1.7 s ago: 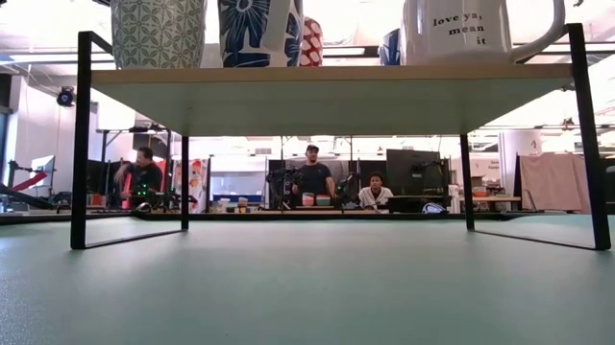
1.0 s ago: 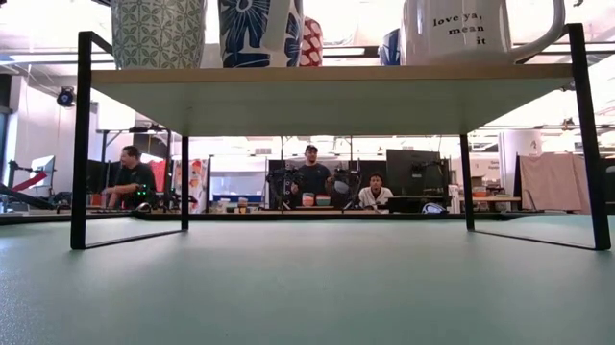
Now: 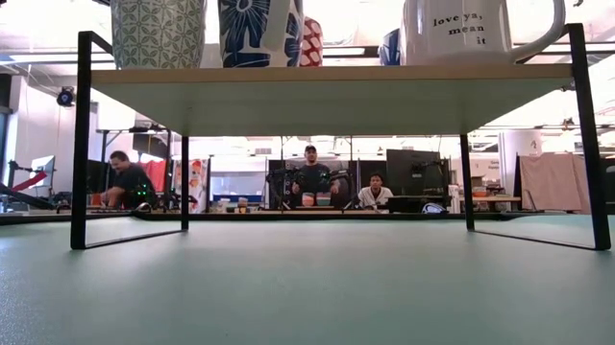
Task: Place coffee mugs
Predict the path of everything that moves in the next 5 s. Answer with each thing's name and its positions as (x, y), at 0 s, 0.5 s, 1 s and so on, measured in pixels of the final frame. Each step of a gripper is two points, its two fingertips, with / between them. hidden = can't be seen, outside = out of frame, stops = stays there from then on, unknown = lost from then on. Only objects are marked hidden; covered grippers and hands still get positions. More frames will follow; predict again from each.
navy blue mug: hidden hidden hidden hidden hidden hidden hidden hidden (613, 155) (588, 174) (564, 179)
right gripper: outside outside outside outside outside outside outside outside outside (609, 149)/(613, 149) (573, 156)/(582, 156)

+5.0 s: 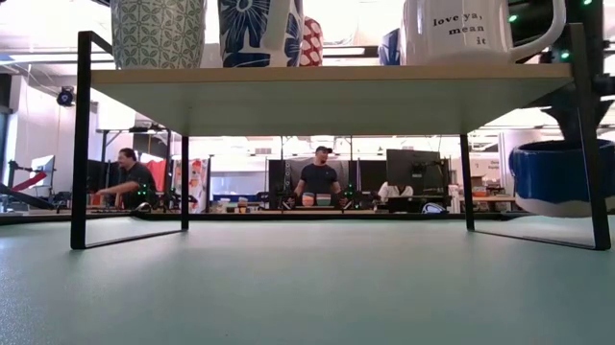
navy blue mug: (564, 179) hidden hidden hidden (348, 71) (352, 60) (358, 57) (359, 53) (362, 48) (363, 44) (365, 40)
blue and white patterned mug: (402, 56) (400, 55) (398, 54) (396, 54) (396, 54) (400, 53) (411, 53) (415, 53) (415, 53) hidden hidden
left gripper: (110, 7)/(112, 3) (108, 9)/(112, 6) (107, 12)/(112, 8) (106, 14)/(111, 11) (105, 15)/(111, 11) (104, 16)/(110, 11) stops
right gripper: (573, 156)/(582, 156) (510, 124)/(518, 124) (447, 91)/(454, 91) (385, 64)/(391, 64) (364, 65)/(370, 65) (367, 53)/(373, 54) (373, 50)/(379, 51) (374, 46)/(381, 47) (375, 40)/(381, 41) (373, 34)/(380, 35) (372, 28)/(379, 29)

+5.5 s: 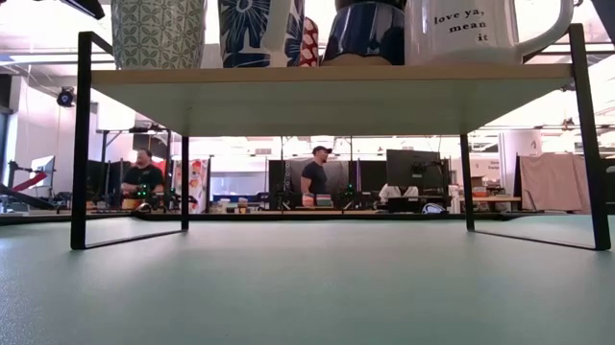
navy blue mug: (366, 38) (366, 48) (364, 53) stops
left gripper: (98, 19)/(104, 14) (97, 20)/(104, 15) (97, 20)/(104, 15) (90, 20)/(97, 15) (83, 19)/(90, 15) (80, 16)/(87, 12) (77, 12)/(85, 9) outside outside outside outside
right gripper: (371, 24)/(378, 25) (368, 34)/(375, 34) (369, 38)/(381, 36) (370, 21)/(378, 19) outside outside outside outside outside outside outside

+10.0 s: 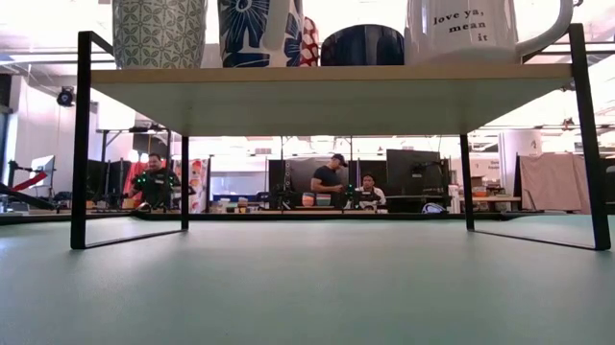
round black mug: hidden hidden hidden hidden (39, 73) (150, 42) (256, 28) (313, 18) (345, 34) (351, 92) (357, 149)

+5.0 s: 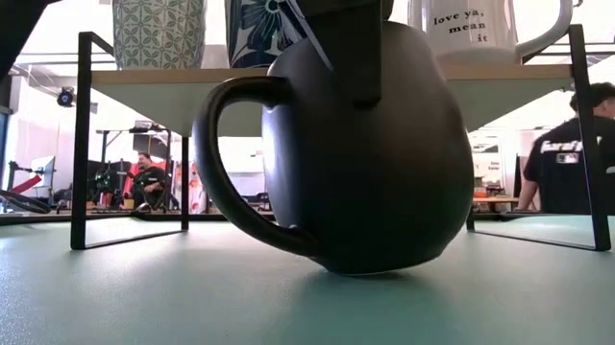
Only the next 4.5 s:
round black mug: (357, 149) (377, 150) (383, 149) (387, 150) (382, 150) (370, 86) (399, 13) (409, 0) (385, 0) (377, 4)
blue floral mug: (268, 23) (268, 23) (268, 23) (268, 23) (268, 23) (268, 23) (268, 23) (268, 23) (258, 25) (254, 27)
left gripper: (366, 103)/(365, 94) (336, 70)/(370, 67) (302, 51)/(365, 51) (312, 49)/(359, 50) (339, 61)/(363, 61) outside outside outside outside outside

